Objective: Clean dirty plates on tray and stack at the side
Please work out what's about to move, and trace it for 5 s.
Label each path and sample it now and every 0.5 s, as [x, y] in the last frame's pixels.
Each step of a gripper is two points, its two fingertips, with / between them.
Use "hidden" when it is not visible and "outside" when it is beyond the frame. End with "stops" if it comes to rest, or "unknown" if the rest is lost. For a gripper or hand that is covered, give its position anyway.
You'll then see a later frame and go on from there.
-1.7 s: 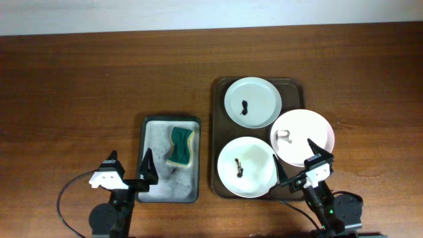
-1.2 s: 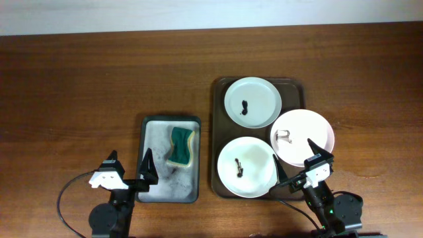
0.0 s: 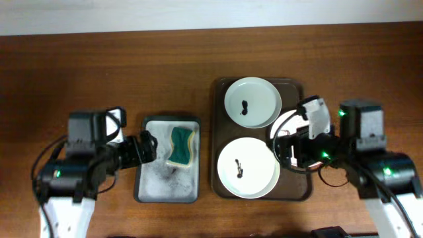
white plate: [249, 167] [249, 166] [249, 165] [249, 165] [249, 165] [250, 165] [250, 165] [253, 163] [257, 160] stops
pink plate: [302, 138] [302, 138] [303, 138] [303, 137] [304, 137] [304, 136] [304, 136] [307, 134] [311, 130] [313, 130] [315, 130]
green and yellow sponge: [180, 147] [180, 147] [180, 147] [181, 150] [182, 152] [183, 155] [183, 158] [210, 161] [256, 163] [247, 160] [210, 146]
robot's left gripper: [121, 149]/[155, 141] [139, 148]/[173, 148] [147, 147]/[175, 147] [167, 149]/[187, 150] [168, 151]/[187, 152] [181, 156]/[183, 156] [175, 151]/[188, 151] [192, 131]/[192, 131] [262, 157]/[262, 157] [234, 149]/[234, 149] [213, 134]/[213, 134]
robot's right gripper: [268, 142]/[296, 130] [272, 173]/[283, 175] [277, 168]/[277, 168] [277, 169]/[277, 169] [278, 169]/[278, 169] [278, 169]/[278, 169] [278, 169]/[278, 169] [280, 169]/[280, 169] [285, 168]/[285, 168] [284, 170]/[284, 170] [285, 174]/[285, 174]

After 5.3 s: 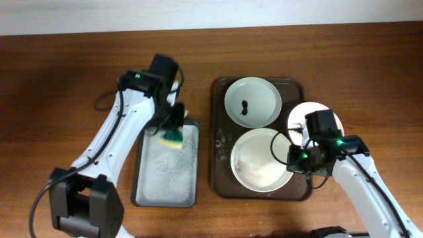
white plate: [262, 160] [271, 147] [259, 147] [260, 146] [262, 145] [322, 121] [359, 128] [381, 145] stops
pink plate: [315, 130] [315, 130] [315, 130] [315, 130] [315, 130] [315, 130] [315, 130] [315, 130] [315, 130] [299, 139] [272, 156]
green and yellow sponge: [173, 133] [167, 155] [171, 157] stops
robot's left gripper: [174, 128]/[174, 128] [167, 151]/[167, 151] [154, 143]/[184, 142] stops
robot's right gripper: [293, 164]/[294, 164] [299, 142]/[299, 142] [287, 140]/[287, 140] [288, 138]/[289, 138] [289, 140]/[289, 140] [333, 132]/[333, 132] [398, 160]/[400, 169] [337, 132]/[349, 139] [337, 132]/[344, 135] [329, 150]/[329, 150] [291, 147]/[300, 149]

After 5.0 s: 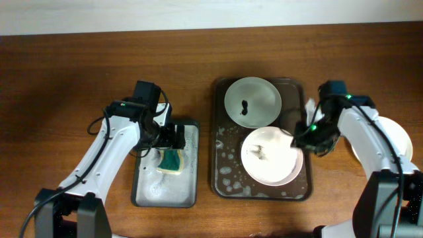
pink plate: [272, 156] [272, 156] [274, 155] [275, 154] [267, 153] [259, 152] [258, 151] [258, 151] [258, 151] [258, 151] [256, 141]
pale green plate: [252, 102] [252, 102] [252, 102] [251, 100] [243, 85] [236, 70] stops
green and yellow sponge: [171, 157] [171, 157] [171, 157] [171, 157] [171, 157] [172, 157] [171, 146] [171, 163] [171, 163] [169, 163] [213, 129]
robot's left gripper: [154, 145]/[184, 144] [154, 145]/[184, 143] [154, 144]/[184, 143] [154, 144]/[184, 143] [154, 144]/[184, 143] [166, 158]/[177, 158] [169, 145]/[172, 145] [167, 149]/[178, 149] [166, 149]/[181, 149] [171, 158]/[171, 158] [212, 126]/[212, 126]
robot's right gripper: [291, 147]/[300, 149] [287, 135]/[292, 132] [288, 144]/[291, 143] [287, 131]/[292, 128] [290, 157]/[291, 158] [282, 148]/[291, 148] [287, 155]/[294, 157] [284, 159]/[295, 161] [288, 154]/[300, 158] [286, 152]/[299, 155] [280, 148]/[288, 150]

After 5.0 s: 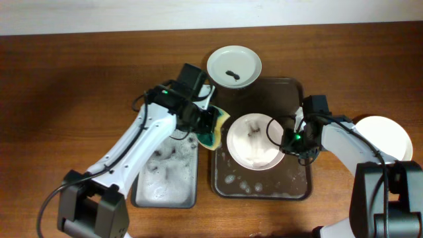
pink plate: [256, 141] [255, 136] [255, 141] [254, 143] [252, 146] [252, 145] [253, 144] [249, 150] [261, 153] [272, 143] [273, 132]
green and yellow sponge: [213, 129] [215, 127] [221, 122] [255, 143] [253, 148] [240, 142] [257, 138] [231, 151] [186, 130] [167, 154] [170, 157]
robot's left gripper: [212, 126]/[212, 126] [216, 124]/[216, 124] [222, 121]/[222, 121] [259, 138]/[259, 138] [256, 146]/[256, 146] [245, 137]/[245, 137] [262, 133]/[262, 133] [232, 148]/[232, 148] [189, 121]/[189, 121] [166, 147]/[166, 147] [157, 147]/[180, 144]
robot's right gripper: [280, 148]/[288, 150] [283, 133]/[283, 133] [282, 141]/[282, 141] [280, 147]/[281, 147] [279, 149]/[279, 149] [280, 150]/[280, 150] [280, 150]/[281, 150] [277, 151]/[277, 151] [290, 156]/[290, 156] [302, 139]/[303, 139] [298, 129]/[299, 129]

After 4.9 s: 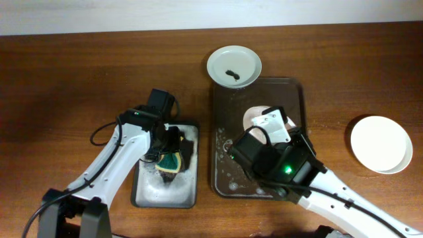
pink plate: [272, 133] [276, 127] [276, 126] [272, 126] [273, 128] [275, 125] [336, 117] [375, 137] [383, 143] stops
pale green plate: [234, 67] [234, 67] [234, 67] [234, 67] [234, 67] [234, 67] [234, 67] [234, 67] [234, 67] [241, 81] [253, 106]
robot's left gripper: [160, 148]/[178, 146] [152, 144]/[184, 139] stops
robot's right gripper: [298, 130]/[298, 130] [303, 125]/[303, 125] [303, 125]/[303, 125] [298, 123]/[298, 123] [301, 125]/[301, 125] [300, 126]/[300, 126] [356, 129]/[356, 129] [399, 157]/[404, 165] [281, 76]/[298, 78] [248, 77]/[262, 82] [276, 108]/[276, 108]

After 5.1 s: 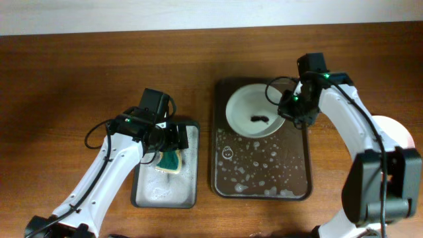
pale green plate: [256, 110] [256, 122] [251, 126] [252, 126] [255, 126] [255, 126] [255, 126] [255, 126] [254, 129] [252, 131] [250, 134]
green and yellow sponge: [169, 157] [169, 157] [169, 157] [169, 157] [170, 157] [171, 158] [174, 153] [184, 130] [204, 130] [227, 136] [250, 142]
robot's left gripper: [152, 144]/[184, 139] [152, 144]/[184, 139] [152, 144]/[184, 139] [152, 145]/[184, 140] [169, 155]/[169, 155] [162, 151]/[178, 148] [168, 157]/[168, 157] [186, 122]/[186, 122] [198, 123]/[198, 123] [230, 125]/[230, 125] [258, 138]/[258, 138]
robot's right gripper: [282, 116]/[286, 118] [278, 103]/[287, 99] [272, 111]/[273, 111] [279, 133]/[285, 135] [287, 118]/[295, 120] [288, 120]/[297, 122] [288, 121]/[295, 122] [276, 114]/[287, 114] [281, 134]/[281, 134] [274, 141]/[274, 141] [275, 142]/[275, 143]

